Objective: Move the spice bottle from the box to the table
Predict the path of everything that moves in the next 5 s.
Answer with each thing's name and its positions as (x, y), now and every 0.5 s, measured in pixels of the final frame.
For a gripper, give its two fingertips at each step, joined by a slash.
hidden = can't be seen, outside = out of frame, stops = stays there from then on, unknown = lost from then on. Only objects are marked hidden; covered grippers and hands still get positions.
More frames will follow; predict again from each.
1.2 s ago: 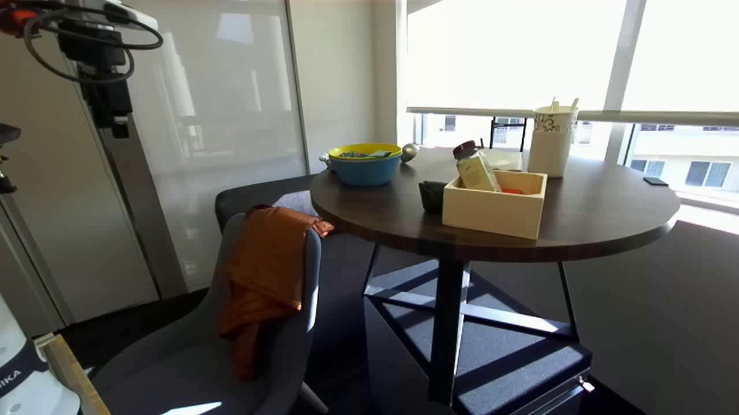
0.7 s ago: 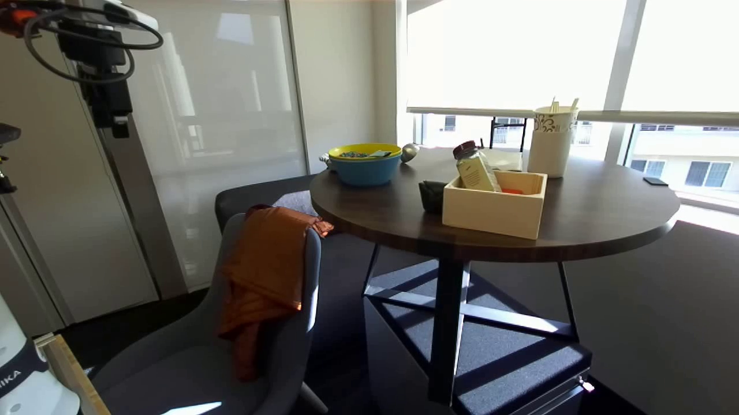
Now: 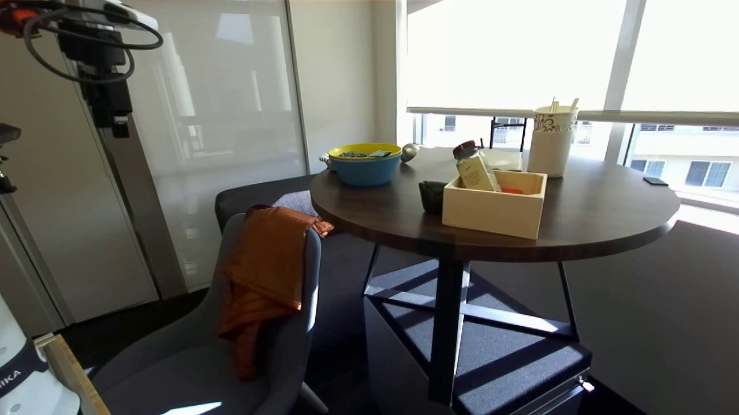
gripper: (123, 137)/(107, 128) (123, 137)/(107, 128) (132, 133)/(117, 124) (194, 79)/(191, 74) (296, 7)/(296, 10) outside (328, 12)/(340, 21) (388, 70)/(407, 76) (400, 83)/(422, 89) (421, 108)/(445, 111) (456, 122)/(481, 126)

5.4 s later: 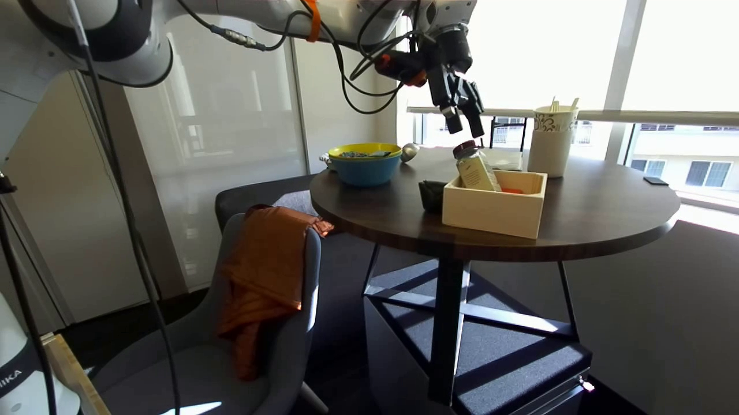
spice bottle with dark cap: (478, 173) (478, 173) (478, 173) (478, 173) (478, 173) (478, 156) (478, 139) (474, 125) (451, 120) (433, 123) (431, 150)
gripper: (457, 130)/(479, 134) (455, 133)/(476, 137) (455, 142)/(478, 144) (453, 158)/(479, 159) (462, 160)/(484, 162) (466, 156)/(481, 158) (470, 150)/(485, 151) (466, 101)/(482, 100) (440, 96)/(455, 92) (431, 114)/(445, 108) (429, 144)/(443, 139)

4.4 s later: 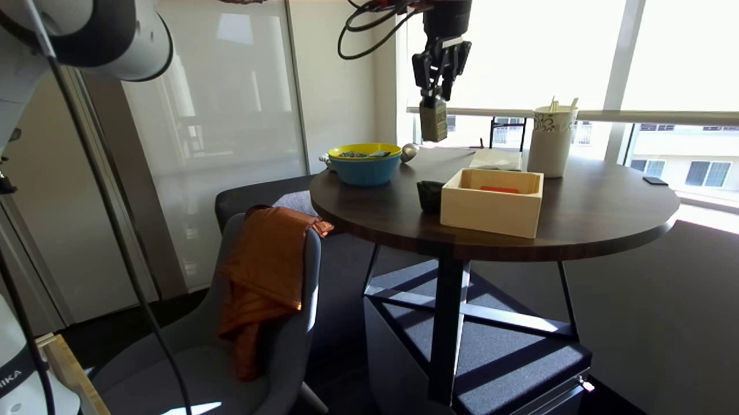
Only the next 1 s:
spice bottle with dark cap: (433, 116) (433, 146) (426, 163)
gripper: (430, 108)/(445, 101) (430, 140)/(444, 135) (424, 154)/(438, 149)

